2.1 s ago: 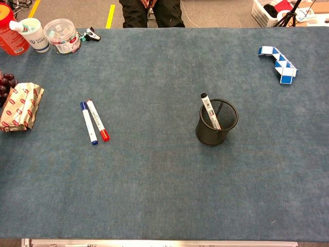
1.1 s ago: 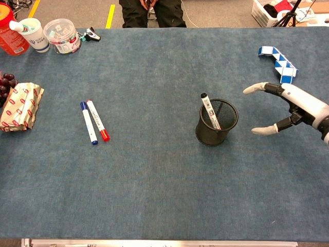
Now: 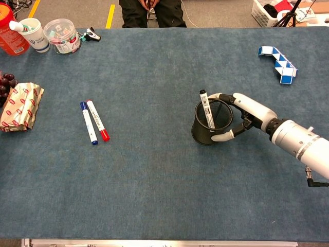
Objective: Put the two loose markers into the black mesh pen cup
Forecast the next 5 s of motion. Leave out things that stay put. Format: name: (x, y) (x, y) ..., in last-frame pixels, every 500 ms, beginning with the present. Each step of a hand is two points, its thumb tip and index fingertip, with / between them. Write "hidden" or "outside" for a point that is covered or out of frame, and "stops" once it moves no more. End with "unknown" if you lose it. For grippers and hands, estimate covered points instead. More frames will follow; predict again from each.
black mesh pen cup: (212, 121) (204, 118) (204, 95) (214, 59) (225, 52) (231, 54) (236, 55) (240, 55) (242, 53) (244, 53) (247, 52)
black-capped marker: (208, 111) (200, 107) (202, 82) (215, 43) (225, 35) (230, 39) (234, 40) (239, 39) (241, 38) (243, 37) (247, 36)
left robot hand: outside outside outside (22, 93)/(44, 57) (57, 110)/(80, 93) (75, 131)/(86, 124) (83, 136)/(94, 130) (86, 140)/(97, 134) (89, 142)/(99, 137) (92, 142)/(98, 138) (94, 142)/(100, 138)
right robot hand: (211, 138)/(208, 98) (200, 134)/(202, 96) (200, 112)/(204, 71) (209, 78)/(214, 32) (218, 72)/(228, 23) (224, 73)/(235, 25) (229, 73)/(240, 27) (232, 73)/(244, 27) (235, 72)/(247, 26) (236, 71)/(249, 25) (239, 69)/(253, 24)

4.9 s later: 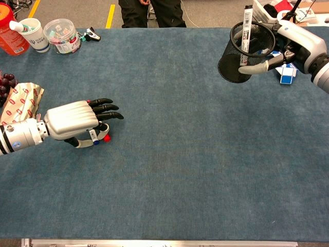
black mesh pen cup: (246, 52) (248, 50) (238, 53) (208, 61) (185, 70) (157, 75) (134, 77) (116, 78) (115, 79) (140, 75) (171, 60)
blue-capped marker: (89, 123) (90, 121) (89, 113) (86, 80) (80, 49) (77, 38) (89, 41) (105, 51) (122, 72) (149, 72) (180, 57)
black-capped marker: (246, 37) (249, 34) (238, 37) (206, 45) (181, 56) (151, 62) (128, 66) (111, 68) (115, 63) (142, 58) (172, 43)
left robot hand: (94, 142)/(100, 138) (95, 140)/(99, 136) (93, 131)/(97, 126) (91, 90)/(95, 82) (82, 56)/(83, 45) (80, 34)/(78, 20) (89, 33)/(89, 20) (105, 40)/(105, 27) (110, 54)/(125, 26) (89, 61)/(106, 23) (73, 82)/(89, 52)
right robot hand: (239, 69)/(252, 24) (241, 67)/(255, 22) (231, 71)/(243, 24) (202, 79)/(210, 33) (180, 88)/(184, 43) (154, 92)/(157, 49) (131, 94)/(134, 53) (112, 94)/(117, 54) (111, 94)/(117, 54) (136, 91)/(141, 50) (167, 78)/(171, 33)

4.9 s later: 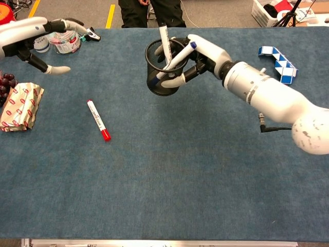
black mesh pen cup: (166, 67) (187, 41) (195, 41) (200, 40) (202, 39) (203, 39) (205, 38) (202, 40) (190, 59) (170, 78) (149, 87)
blue-capped marker: (174, 64) (197, 37) (206, 39) (210, 39) (212, 38) (213, 37) (215, 36) (211, 39) (199, 58) (178, 78) (156, 87)
red-capped marker: (99, 120) (99, 120) (99, 120) (99, 120) (99, 120) (98, 121) (98, 121) (96, 113) (89, 85) (87, 65) (89, 55)
black-capped marker: (167, 50) (187, 22) (194, 22) (197, 21) (199, 20) (201, 20) (202, 19) (199, 22) (186, 41) (165, 63) (145, 73)
left robot hand: (70, 69)/(86, 32) (81, 118)/(96, 105) (94, 131)/(107, 124) (98, 136)/(108, 131) (101, 138)/(111, 133) (102, 139)/(110, 135) (103, 139)/(109, 135) (105, 127)/(109, 121) (95, 91)/(97, 82) (91, 66)/(93, 55) (93, 51)/(94, 39)
right robot hand: (161, 84)/(166, 41) (182, 62)/(187, 10) (190, 61)/(195, 10) (194, 60)/(200, 10) (196, 58)/(203, 9) (197, 58)/(204, 9) (199, 57)/(206, 8) (195, 59)/(202, 11) (186, 77)/(191, 30) (167, 96)/(169, 52) (147, 104)/(148, 63)

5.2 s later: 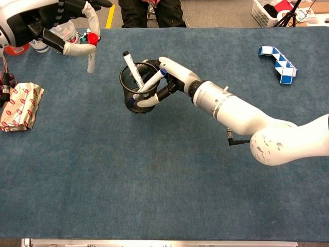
black mesh pen cup: (139, 87) (129, 89) (118, 87) (113, 86) (129, 88) (151, 94) (167, 102) (170, 108) stops
blue-capped marker: (147, 87) (136, 87) (124, 85) (123, 78) (140, 75) (160, 82) (175, 92) (178, 98) (176, 100) stops
red-capped marker: (92, 53) (95, 48) (103, 54) (112, 73) (132, 87) (154, 94) (170, 103) (174, 108) stops
black-capped marker: (135, 74) (125, 75) (114, 73) (114, 68) (127, 71) (146, 80) (162, 90) (166, 96) (164, 97) stops
left robot hand: (96, 48)/(97, 35) (98, 40)/(98, 27) (106, 45)/(107, 32) (111, 54)/(122, 26) (103, 54)/(119, 9) (98, 58)/(112, 10) (98, 70)/(113, 23) (98, 75)/(114, 30) (98, 77)/(114, 32) (98, 76)/(114, 31) (94, 75)/(109, 28)
right robot hand: (137, 104)/(140, 63) (126, 104)/(130, 65) (114, 102)/(119, 64) (110, 101)/(116, 62) (126, 103)/(131, 63) (148, 110)/(151, 70) (164, 118)/(167, 79) (169, 124)/(170, 85) (172, 126)/(167, 85) (176, 125)/(166, 79) (194, 121)/(182, 72)

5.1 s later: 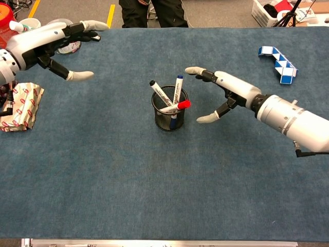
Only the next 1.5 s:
left robot hand: (94, 75)/(108, 27) (70, 71)/(79, 24) (33, 77)/(36, 30) (5, 90)/(5, 43)
right robot hand: (197, 120)/(185, 70) (241, 98)/(233, 56) (279, 75)/(270, 55) outside

